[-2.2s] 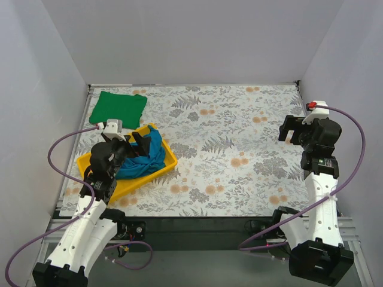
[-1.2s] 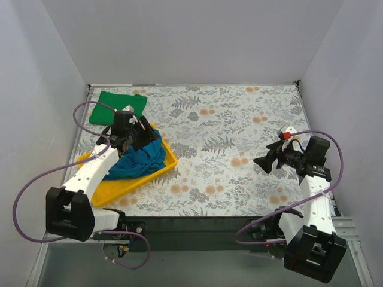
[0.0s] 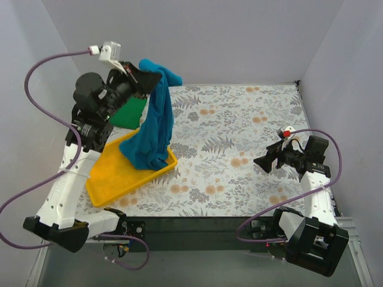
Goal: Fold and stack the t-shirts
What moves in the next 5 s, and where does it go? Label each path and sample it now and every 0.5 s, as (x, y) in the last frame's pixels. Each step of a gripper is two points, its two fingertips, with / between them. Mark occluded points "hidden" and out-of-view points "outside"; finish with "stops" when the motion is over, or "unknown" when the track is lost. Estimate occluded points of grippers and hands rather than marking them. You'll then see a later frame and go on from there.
teal t-shirt: (154, 124) (191, 122) (211, 129) (219, 137) (212, 154) stops
yellow plastic tray: (127, 164) (127, 164) (127, 164) (127, 164) (127, 164) (127, 164) (127, 164) (127, 164) (127, 164) (126, 162) (136, 140)
robot's left gripper: (160, 74)/(162, 74) (206, 73)/(207, 74) (235, 87)/(237, 87) (234, 92)/(236, 92) (199, 127)/(210, 129) (155, 135)/(174, 136) (128, 143)/(151, 140) (118, 144)/(142, 140) (108, 149)/(129, 143) (106, 150)/(127, 144) (97, 152)/(115, 147)
robot's right gripper: (254, 159)/(266, 147) (255, 158)/(267, 147) (255, 158)/(268, 147) (255, 158)/(268, 147) (255, 158)/(268, 147) (251, 164)/(261, 150) (222, 168)/(215, 148) (180, 178)/(167, 161) (162, 181)/(152, 167) (155, 175)/(155, 174) (158, 158)/(157, 157)

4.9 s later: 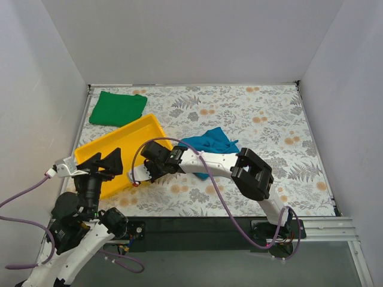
teal t-shirt: (212, 154) (212, 154) (212, 154) (212, 154) (212, 154) (212, 154) (212, 154) (212, 154) (212, 154) (212, 153) (199, 161)
yellow plastic tray: (124, 157) (168, 94) (276, 100) (291, 108) (292, 111) stops
robot's left gripper: (100, 152)/(118, 146) (101, 150)/(120, 147) (113, 148)/(134, 146) (114, 148)/(135, 147) (116, 147)/(137, 147) (138, 149)/(158, 149) (165, 170)/(181, 168) (177, 178)/(187, 175) (188, 169)/(194, 167) (190, 160)/(191, 160) (181, 160)/(182, 160)
robot's right gripper: (156, 169)/(155, 167) (187, 123)/(187, 122) (258, 126)/(260, 125) (269, 128)/(271, 128) (267, 126)/(275, 124) (257, 116)/(276, 107) (234, 158)/(242, 141) (231, 158)/(239, 141) (231, 158)/(238, 142) (229, 161)/(235, 144) (223, 152)/(227, 135)

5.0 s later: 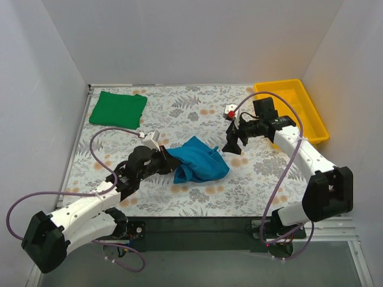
teal t-shirt: (198, 162) (196, 165) (195, 165) (194, 166) (195, 163) (206, 144) (211, 138) (212, 145) (208, 137) (198, 135) (197, 135)
robot's left gripper: (180, 161)/(181, 161) (176, 171)/(177, 170) (175, 172)/(176, 172) (174, 170)/(175, 170) (173, 170)/(174, 170) (171, 168)/(172, 168) (163, 135)/(164, 135) (175, 151)/(176, 151) (169, 146)/(174, 141) (155, 140)/(166, 136) (136, 145)/(155, 146)
robot's right gripper: (222, 150)/(226, 133) (205, 160)/(209, 148) (200, 163)/(202, 157) (209, 142)/(210, 140) (208, 156)/(213, 148) (213, 145)/(213, 145) (251, 110)/(251, 110) (241, 132)/(241, 132) (226, 112)/(239, 106) (221, 162)/(223, 144) (221, 164)/(223, 147)

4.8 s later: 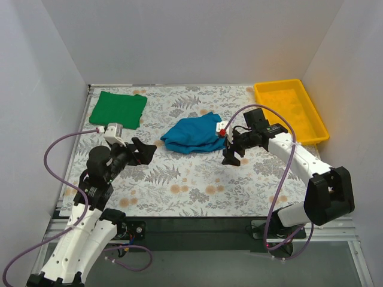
robot's left gripper: (138, 145)/(156, 145) (137, 146)/(155, 146) (137, 146)/(155, 146) (137, 146)/(156, 146) (138, 146)/(156, 146) (138, 145)/(156, 146) (138, 145)/(156, 146) (139, 146)/(157, 147) (139, 147)/(157, 147) (139, 147)/(157, 147) (151, 148)/(166, 152)
robot's right gripper: (221, 163)/(223, 146) (222, 165)/(223, 148) (223, 167)/(224, 150) (226, 164)/(230, 149) (227, 157)/(232, 145) (227, 156)/(232, 145) (227, 155)/(233, 145) (226, 153)/(232, 145) (226, 141)/(233, 134) (228, 140)/(229, 139) (230, 116)/(230, 116)

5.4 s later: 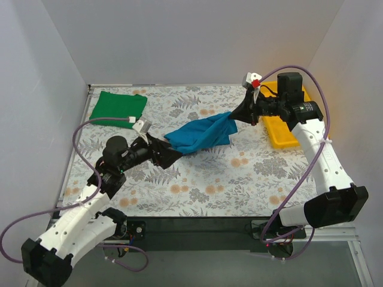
teal t-shirt: (202, 133) (203, 135) (206, 134) (216, 131) (238, 134) (223, 150) (199, 160) (195, 161) (194, 161) (194, 161) (192, 167)
robot's left gripper: (171, 145)/(183, 153) (198, 143)/(213, 154) (207, 140)/(208, 141) (221, 93)/(222, 94) (252, 61)/(253, 62) (170, 112)/(171, 112) (143, 149)/(148, 146) (131, 145)/(144, 142) (130, 150)/(144, 146) stops
robot's right gripper: (228, 115)/(228, 115) (229, 118)/(229, 118) (229, 118)/(229, 118) (243, 114)/(254, 102) (248, 132)/(259, 117) (247, 139)/(257, 124) (229, 157)/(234, 141) (217, 152)/(221, 141) (213, 151)/(218, 142) (214, 148)/(214, 148) (211, 170)/(211, 170)

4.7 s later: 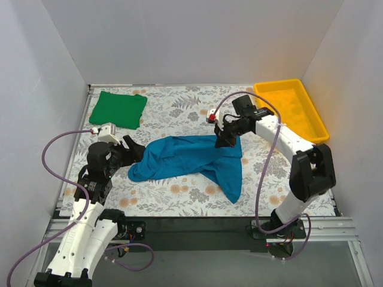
teal t-shirt: (194, 161) (191, 172) (191, 172) (191, 172) (191, 172) (191, 172) (192, 171) (197, 167) stops
robot's left gripper: (130, 149)/(144, 146) (131, 150)/(144, 147) (132, 150)/(145, 147) (133, 150)/(146, 147) (133, 150)/(147, 147) (134, 150)/(147, 147) (139, 151)/(151, 149) (165, 167)/(175, 167) (175, 169)/(186, 170) (180, 170)/(186, 171) (179, 165)/(180, 166)
robot's right gripper: (215, 147)/(215, 147) (216, 199)/(216, 199) (228, 181)/(227, 173) (238, 160)/(241, 153) (239, 144)/(243, 138) (236, 136)/(241, 133) (237, 136)/(237, 136) (239, 121)/(239, 121) (239, 124)/(239, 124) (238, 126)/(238, 126) (238, 127)/(238, 127)

